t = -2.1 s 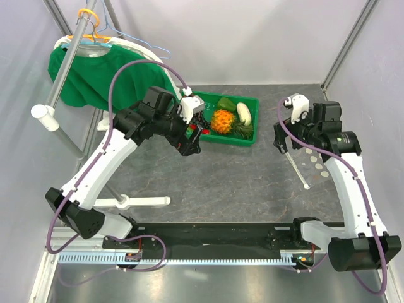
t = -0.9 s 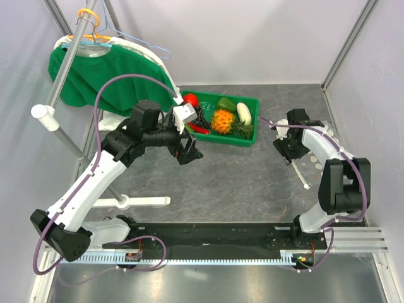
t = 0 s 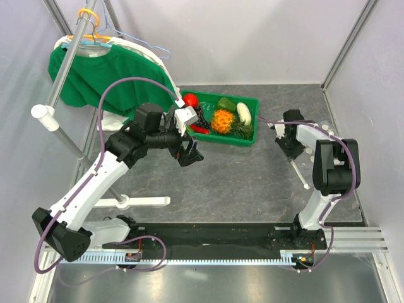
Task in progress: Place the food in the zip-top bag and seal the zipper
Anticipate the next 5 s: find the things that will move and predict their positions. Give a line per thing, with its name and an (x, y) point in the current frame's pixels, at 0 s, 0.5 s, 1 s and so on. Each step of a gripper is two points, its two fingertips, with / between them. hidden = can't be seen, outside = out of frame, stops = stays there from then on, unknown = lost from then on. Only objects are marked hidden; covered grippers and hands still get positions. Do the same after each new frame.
clear zip-top bag with white dots: (314, 155) (313, 149) (292, 129) (281, 141) (272, 141) (268, 148) (268, 148) (266, 145) (265, 151) (266, 155) (267, 157)
robot's left gripper: (193, 140)/(203, 157) (193, 140)/(205, 156) (226, 125)/(243, 135) (244, 138)/(261, 144) (249, 137)/(263, 142) (256, 139)/(256, 139) (261, 140)/(261, 140) (244, 134)/(244, 134) (235, 140)/(235, 140) (247, 147)/(247, 147) (250, 146)/(250, 146)
robot's right gripper: (291, 160)/(294, 158) (295, 150)/(295, 150) (286, 128)/(286, 128) (268, 138)/(268, 138) (265, 135)/(265, 135) (267, 141)/(269, 141) (262, 143)/(265, 143) (273, 140)/(274, 140) (283, 144)/(283, 144) (277, 148)/(279, 147) (274, 151)/(276, 151)

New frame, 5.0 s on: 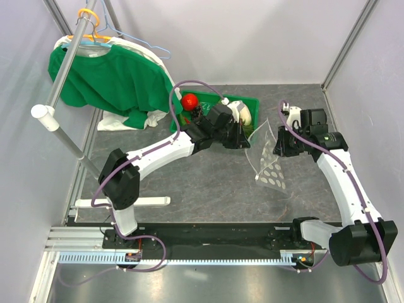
clear zip-top bag with white dots: (267, 157) (271, 157) (277, 158) (281, 158) (281, 157) (282, 157) (282, 155) (279, 156) (269, 156) (260, 157) (258, 159)
toy pineapple: (229, 124) (229, 124) (229, 124) (229, 124) (229, 124) (229, 125) (229, 125) (231, 122) (249, 119) (267, 115) (266, 128)
robot's left gripper: (250, 146)/(250, 146) (237, 145)/(237, 145) (239, 142)/(249, 148) (240, 110)/(243, 130) (243, 117)/(239, 132) (244, 121)/(238, 136) (244, 128)/(242, 133) (245, 119)/(245, 119) (237, 96)/(237, 96) (274, 89)/(274, 89) (270, 104)/(270, 104)
robot's right gripper: (274, 152)/(276, 151) (289, 145)/(289, 145) (293, 147)/(293, 147) (293, 152)/(293, 152) (293, 153)/(293, 153) (293, 152)/(293, 152) (294, 151)/(294, 151) (289, 149)/(289, 149) (277, 140)/(277, 140) (266, 137)/(266, 137) (265, 141)/(265, 141)

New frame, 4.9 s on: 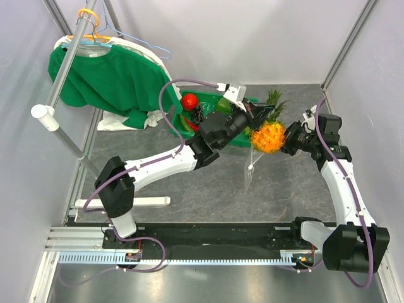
clear zip-top bag with white dots: (259, 159) (252, 158) (254, 160) (255, 163) (255, 167) (256, 170) (257, 167) (263, 164) (271, 146) stops
toy pineapple: (270, 128) (245, 132) (254, 136) (251, 144) (247, 151) (244, 158) (246, 155) (248, 158) (254, 152) (251, 150) (251, 149)
robot's left gripper: (273, 104)/(273, 104) (247, 111)/(247, 111) (263, 116)/(263, 116) (260, 121)/(260, 121) (256, 132)/(256, 132) (252, 138)/(252, 138) (253, 128)/(253, 128) (249, 135)/(252, 136) (229, 138)/(239, 140) (221, 161)/(228, 163) (228, 164)/(236, 165)
robot's right gripper: (265, 141)/(265, 141) (265, 145)/(265, 145) (264, 145)/(264, 145) (264, 144)/(264, 144) (264, 144)/(264, 144) (263, 146)/(263, 146) (262, 144)/(262, 144) (260, 139)/(260, 139) (259, 140)/(259, 140) (259, 136)/(259, 136) (259, 134)/(259, 134)

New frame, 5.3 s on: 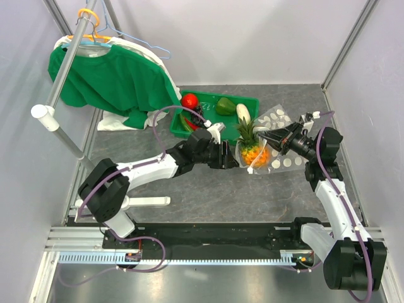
clear zip-top bag with white dots: (271, 144) (271, 145) (260, 152) (259, 157) (255, 164) (257, 162) stops
toy pineapple: (252, 148) (252, 149) (255, 154) (255, 168) (248, 178) (250, 178) stops
green bell pepper: (226, 106) (226, 106) (226, 106) (226, 106) (226, 106) (226, 106) (226, 106) (227, 106) (227, 106) (226, 109) (237, 106)
robot's left gripper: (231, 164)/(238, 164) (236, 161)/(240, 161) (238, 160)/(238, 160) (239, 157)/(239, 157) (235, 161)/(235, 161) (209, 102)/(225, 110) (210, 101)/(219, 116) (223, 102)/(224, 119) (225, 100)/(224, 116) (223, 108)/(223, 120) (221, 88)/(226, 103)
robot's right gripper: (259, 133)/(259, 133) (259, 135)/(259, 135) (262, 140)/(262, 140) (279, 146)/(279, 146) (275, 159)/(275, 159) (278, 150)/(278, 150) (279, 150)/(279, 150) (278, 149)/(278, 149) (278, 149)/(278, 149) stops

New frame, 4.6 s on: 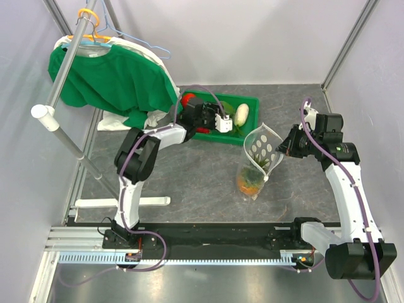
green bell pepper: (226, 110) (240, 104) (259, 124) (261, 134) (257, 148) (254, 155) stops
robot's left gripper: (222, 106)/(222, 119) (225, 82)/(231, 98) (257, 124)/(260, 139) (254, 134)/(260, 146) (249, 124)/(259, 143) (235, 116)/(246, 129) (209, 92)/(219, 106) (189, 91)/(198, 104) (188, 94)/(195, 108) (187, 99)/(192, 111) (201, 90)/(207, 104)

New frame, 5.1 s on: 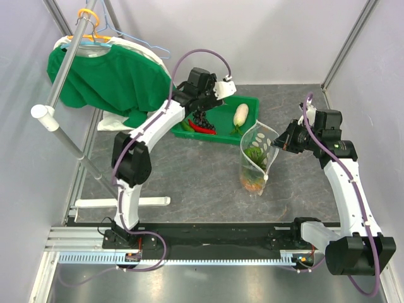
red tomato: hidden (251, 117) (262, 145) (261, 133) (261, 133) (258, 144) stops
robot's left gripper: (204, 87)/(210, 102) (246, 110)/(249, 132) (255, 137)/(258, 154) (253, 122)/(260, 143) (252, 120)/(260, 142) (240, 114)/(249, 135) (203, 105)/(212, 115) (195, 119)/(203, 125) (186, 118)/(194, 126) (189, 111)/(196, 120) (195, 113)/(207, 119)

